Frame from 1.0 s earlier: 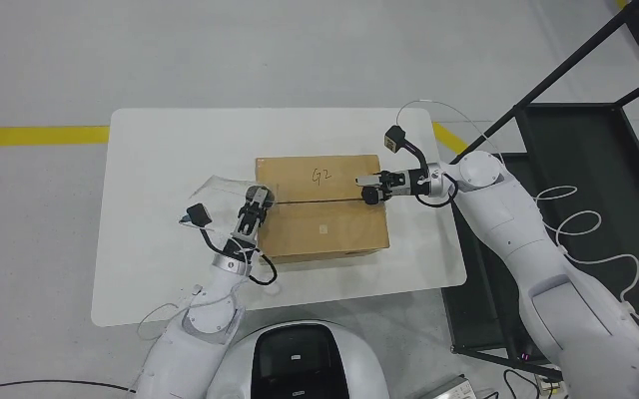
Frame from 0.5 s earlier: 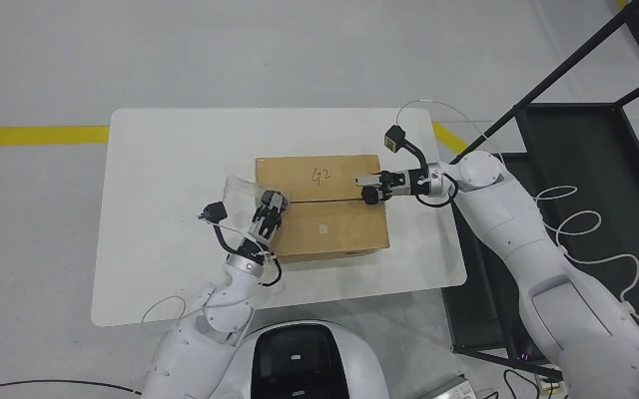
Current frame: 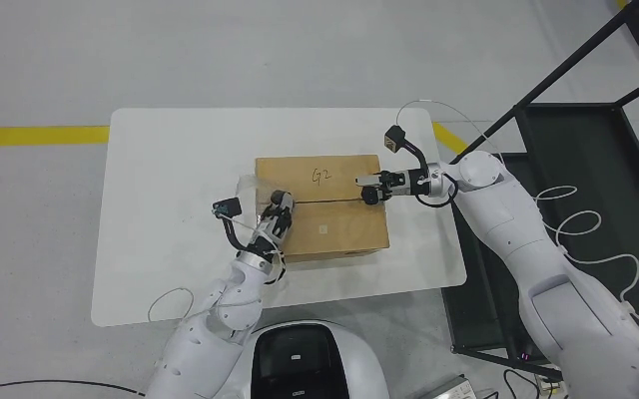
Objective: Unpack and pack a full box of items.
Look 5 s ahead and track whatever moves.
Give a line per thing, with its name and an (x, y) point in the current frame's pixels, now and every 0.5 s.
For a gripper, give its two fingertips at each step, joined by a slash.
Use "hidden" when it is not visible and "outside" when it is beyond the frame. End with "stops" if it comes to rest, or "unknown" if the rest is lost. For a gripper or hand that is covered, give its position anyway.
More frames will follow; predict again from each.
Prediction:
clear packing tape strip: (262, 193) (274, 196) (290, 202) (296, 200) (296, 199) (296, 199) (297, 199) (297, 200) (298, 200) (301, 201) (303, 202)
robot's left gripper: (289, 192)/(292, 192) (283, 199)/(315, 194) (303, 202)/(336, 204) (316, 203)/(349, 205) (302, 196)/(326, 196) (258, 198)/(276, 194) (200, 195)/(202, 176) (194, 200)/(196, 182) (178, 193)/(180, 173) (155, 196)/(143, 175) (155, 197)/(142, 175)
robot's right gripper: (358, 179)/(361, 194) (358, 179)/(361, 194) (356, 179)/(360, 194) (372, 169)/(373, 186) (385, 166)/(384, 183) (382, 169)/(382, 185) (365, 174)/(364, 183) (348, 177)/(352, 186) (332, 173)/(337, 186) (275, 192)/(295, 202) (235, 196)/(263, 203)

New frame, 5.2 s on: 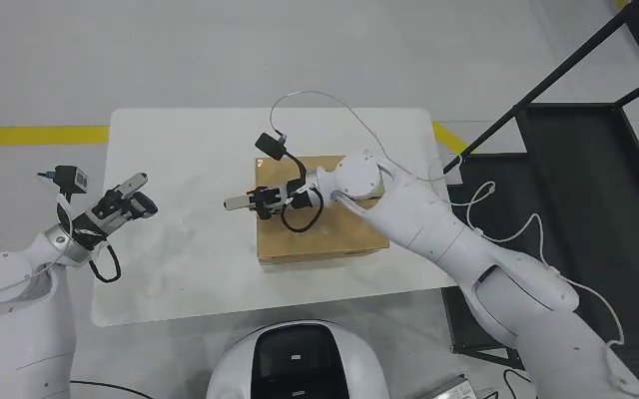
clear packing tape strip: (305, 202) (305, 202) (305, 202) (310, 202) (318, 203) stops
robot's right gripper: (225, 203)/(257, 207) (236, 194)/(270, 201) (261, 191)/(294, 200) (296, 183)/(328, 193) (329, 184)/(360, 194) (347, 186)/(376, 200) (365, 173)/(389, 191) (394, 154)/(407, 170) (385, 158)/(395, 173) (321, 183)/(337, 200) (339, 190)/(360, 208)

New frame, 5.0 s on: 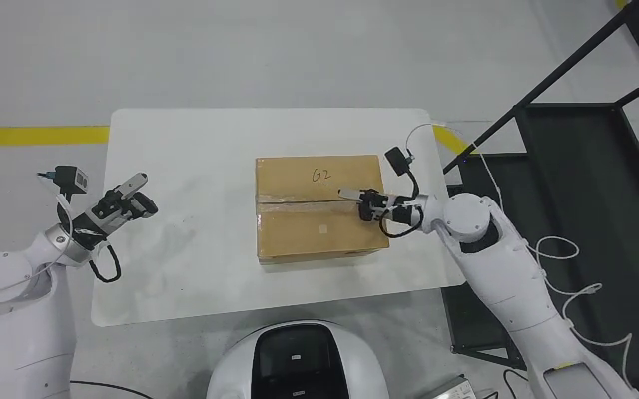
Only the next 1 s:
robot's right gripper: (339, 190)/(360, 208) (385, 168)/(395, 196) (409, 155)/(407, 184)

